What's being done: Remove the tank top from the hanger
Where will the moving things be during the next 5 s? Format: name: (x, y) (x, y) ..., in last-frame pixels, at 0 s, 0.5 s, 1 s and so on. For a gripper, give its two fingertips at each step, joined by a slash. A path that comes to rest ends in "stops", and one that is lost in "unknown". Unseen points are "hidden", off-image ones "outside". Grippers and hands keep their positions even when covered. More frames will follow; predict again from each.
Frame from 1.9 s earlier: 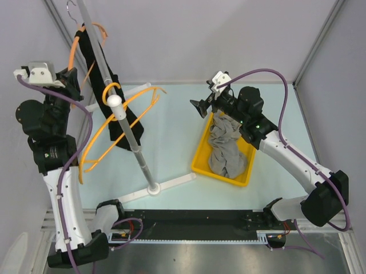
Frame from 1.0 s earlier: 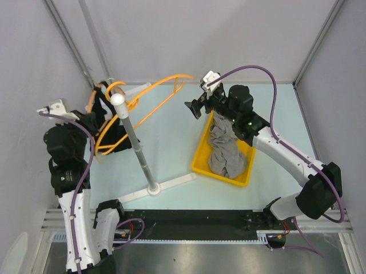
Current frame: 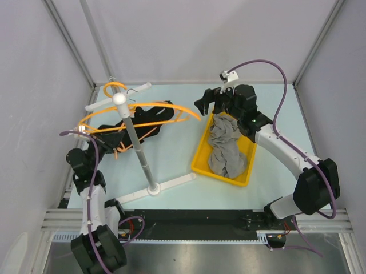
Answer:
black tank top: (137, 124) (148, 128) (156, 131) (163, 130) (162, 131) (162, 131) (165, 133) (166, 136) (164, 134) (170, 126) (170, 126)
orange hanger with metal hook: (138, 127) (150, 129) (158, 130) (160, 129) (159, 122) (160, 120) (169, 126) (173, 129) (170, 122) (203, 106) (200, 103)
yellow plastic hanger: (138, 116) (139, 118) (131, 118) (126, 112) (121, 115) (127, 117) (130, 113) (130, 115) (127, 115) (128, 112) (140, 97)
robot's left gripper: (122, 131)/(123, 131) (134, 137)/(134, 137) (136, 140)/(136, 140) (136, 141)/(136, 141) (133, 136)/(133, 137) (131, 132)/(132, 132) (141, 135)/(141, 135) (144, 136)/(144, 136) (133, 122)/(138, 122) (123, 127)/(132, 121) (141, 140)/(151, 130)
robot's right gripper: (196, 103)/(212, 97) (192, 112)/(204, 111) (196, 116)/(197, 116) (220, 121)/(220, 121) (200, 127)/(200, 127) (194, 122)/(206, 127) (216, 113)/(226, 111) (210, 128)/(212, 123) (208, 124)/(209, 123) (224, 114)/(225, 114) (218, 112)/(219, 112)

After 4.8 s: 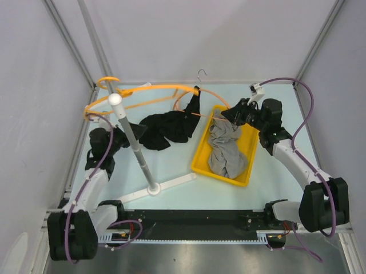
black tank top: (170, 126) (170, 126) (169, 126) (165, 128) (154, 138) stops
orange hanger with metal hook: (202, 103) (199, 103) (197, 103) (196, 106) (180, 118) (184, 117) stops
yellow plastic hanger: (138, 98) (143, 96) (146, 93) (146, 94) (137, 112) (129, 121) (125, 125) (120, 131) (116, 136) (122, 131) (126, 126)
robot's left gripper: (136, 133)/(146, 126) (135, 138)/(145, 125) (140, 141)/(145, 132) (130, 134)/(130, 134) (108, 142)/(112, 134) (113, 155)/(119, 141) (123, 150)/(132, 141) (126, 146)/(136, 140) (124, 144)/(132, 140) (127, 149)/(135, 145) (138, 162)/(142, 153)
robot's right gripper: (222, 112)/(223, 112) (218, 112)/(220, 112) (218, 112)/(219, 112) (223, 113)/(224, 112) (209, 125)/(210, 123) (209, 123)/(210, 122) stops

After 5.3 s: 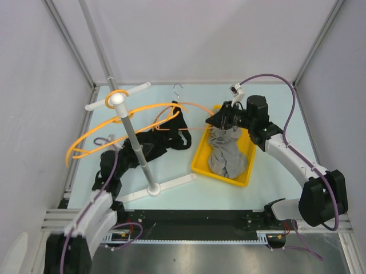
black tank top: (156, 140) (153, 141) (146, 140) (144, 140) (142, 140) (139, 141) (140, 145) (146, 145) stops
orange hanger with metal hook: (184, 115) (178, 113) (171, 116) (167, 118) (168, 121) (180, 121) (193, 108) (174, 64) (128, 76) (114, 76) (108, 71)
yellow plastic hanger: (125, 127) (134, 121) (132, 124) (137, 123) (132, 123) (131, 123) (128, 121) (129, 121) (123, 128) (127, 124) (126, 126)
robot's left gripper: (145, 153)/(152, 144) (162, 119)/(166, 117) (163, 115)/(167, 113) (161, 118)/(167, 115) (163, 117)/(163, 117) (143, 116)/(143, 116) (125, 128)/(125, 128) (129, 149)/(129, 149) (128, 151)/(128, 151) stops
robot's right gripper: (207, 120)/(208, 120) (197, 117)/(198, 117) (192, 119)/(194, 119) (190, 122)/(191, 122) (189, 126)/(191, 125) (210, 136)/(211, 135) (225, 111)/(227, 111) (208, 70)/(209, 69) (156, 77)/(156, 76) (149, 78)/(150, 76) (148, 74)/(148, 72)

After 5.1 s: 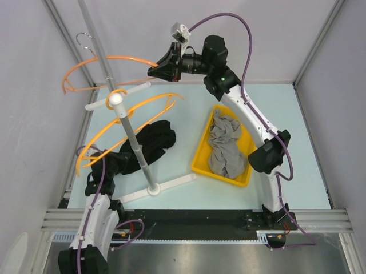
black tank top: (146, 145) (146, 145) (146, 145) (147, 145) (148, 145) (149, 144) (159, 138) (216, 95) (246, 107) (246, 119) (238, 133)
orange hanger with metal hook: (107, 70) (112, 73) (119, 80) (116, 81) (121, 81) (117, 81) (119, 80) (115, 80) (121, 81) (119, 80) (122, 80)
yellow plastic hanger: (126, 127) (126, 125) (127, 124) (129, 127) (135, 122) (133, 120) (130, 126) (127, 128) (127, 124) (126, 129) (128, 126)
robot's left gripper: (129, 153)/(129, 153) (131, 154)/(131, 154) (137, 157)/(137, 157) (145, 153)/(145, 153) (135, 158)/(140, 144) (131, 169)/(136, 154) (136, 168)/(141, 154) (138, 167)/(144, 155) (139, 163)/(146, 151) stops
robot's right gripper: (148, 73)/(148, 71) (156, 79)/(156, 77) (161, 85)/(162, 83) (196, 95)/(207, 86) (177, 120)/(190, 116) (158, 141)/(167, 138) (175, 135)/(175, 135) (223, 68)/(223, 68) (254, 58)/(254, 58) (265, 54)/(265, 54) (248, 96)/(248, 96)

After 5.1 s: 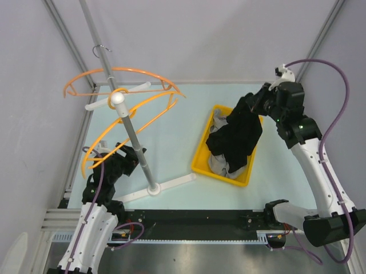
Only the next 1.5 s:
black tank top: (237, 134) (232, 147) (232, 150) (233, 151)
orange hanger with metal hook: (122, 81) (116, 81) stops
robot's left gripper: (138, 161)/(145, 149) (141, 158)/(148, 147) (146, 154)/(153, 144) (150, 149)/(158, 141)
robot's right gripper: (248, 100)/(248, 100) (227, 132)/(228, 132) (218, 141)/(224, 143) (220, 134)/(238, 136)

